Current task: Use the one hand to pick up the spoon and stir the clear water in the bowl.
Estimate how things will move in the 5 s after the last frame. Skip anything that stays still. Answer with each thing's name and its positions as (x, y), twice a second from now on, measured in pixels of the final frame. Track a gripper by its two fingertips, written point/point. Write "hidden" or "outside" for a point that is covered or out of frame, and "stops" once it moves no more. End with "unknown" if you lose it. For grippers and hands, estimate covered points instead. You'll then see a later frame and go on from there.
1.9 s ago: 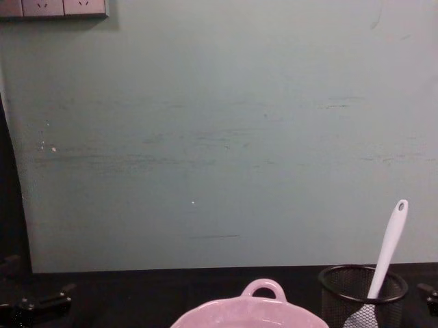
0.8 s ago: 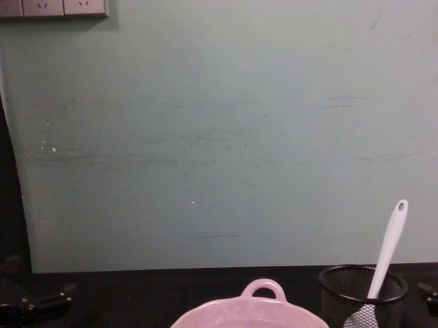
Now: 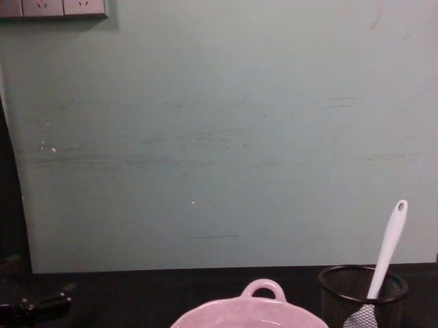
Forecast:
white silicone spatula: (376, 284) (376, 284) (376, 284) (375, 283) (372, 265) (369, 208) (363, 172) (357, 149) (357, 150) (302, 167) (255, 190)
robot's right gripper: outside (384, 213)/(421, 235) (376, 204)/(401, 232) (380, 218)/(392, 231) (387, 206)/(392, 210) (374, 143)/(380, 144) (355, 86)/(361, 87) (350, 83)/(356, 83) (351, 83)/(357, 83) (337, 83)/(343, 84) (236, 126)/(242, 126)

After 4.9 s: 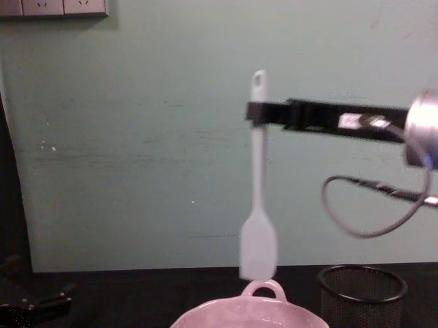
white silicone spatula: (259, 180) (240, 230) (221, 280) (222, 269) (263, 261) (268, 279) (228, 283) (222, 271) (264, 263) (262, 276) (232, 276)
robot's right gripper: (251, 111)/(258, 111) (226, 183)/(232, 182) (213, 209)/(220, 207) (209, 202)/(215, 201) (262, 199)/(268, 198) (263, 207)/(270, 205) (215, 212)/(221, 210) (207, 204)/(213, 203) (265, 201)/(271, 200) (263, 209)/(270, 207) (211, 210)/(217, 209)

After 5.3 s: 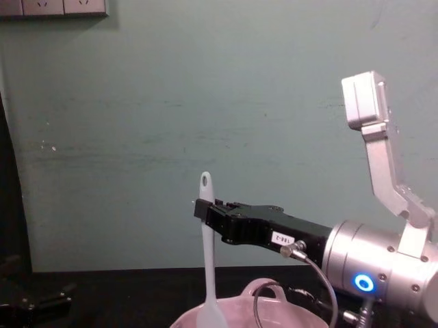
white silicone spatula: (210, 275) (219, 280) (228, 284) (229, 285) (215, 266) (264, 256) (279, 267) (241, 268) (203, 269) (246, 256) (279, 275)
robot's right gripper: (200, 206)/(207, 205) (248, 197)/(253, 196) (264, 208)/(270, 207) (216, 214)/(222, 213) (203, 200)/(209, 199) (263, 192)/(269, 191) (274, 201)/(281, 200) (209, 210)/(216, 209) (195, 201)/(202, 201) (236, 193)/(242, 193) (270, 208)/(276, 207)

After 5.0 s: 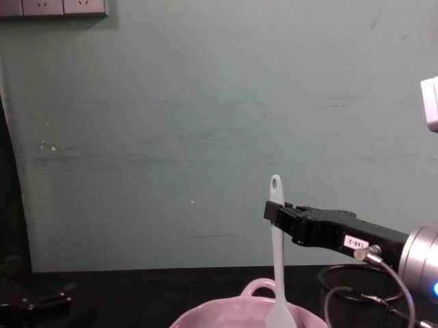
white silicone spatula: (279, 275) (225, 293) (219, 285) (236, 280) (253, 275) (233, 260) (246, 219) (277, 150) (323, 123) (351, 156) (362, 211)
robot's right gripper: (270, 208)/(276, 207) (216, 220)/(223, 218) (197, 210)/(203, 209) (248, 202)/(254, 201) (244, 205)/(250, 204) (224, 198)/(230, 197) (234, 153)/(241, 152) (272, 75)/(279, 75) (321, 48)/(328, 48) (347, 93)/(353, 94) (361, 146)/(367, 146)

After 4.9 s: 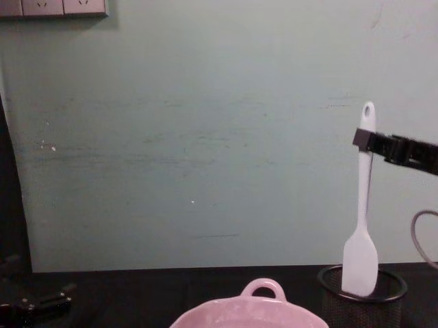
white silicone spatula: (363, 203) (358, 243) (366, 255) (372, 263) (374, 270) (376, 277) (378, 284) stops
robot's right gripper: (360, 137)/(366, 138) (360, 171)/(366, 172) (370, 186)/(376, 188) (381, 196)/(386, 198) (385, 209)/(390, 212) (390, 220)/(395, 224) (390, 219)/(405, 233) (387, 207)/(419, 233) outside (435, 273)/outside (423, 278)/outside

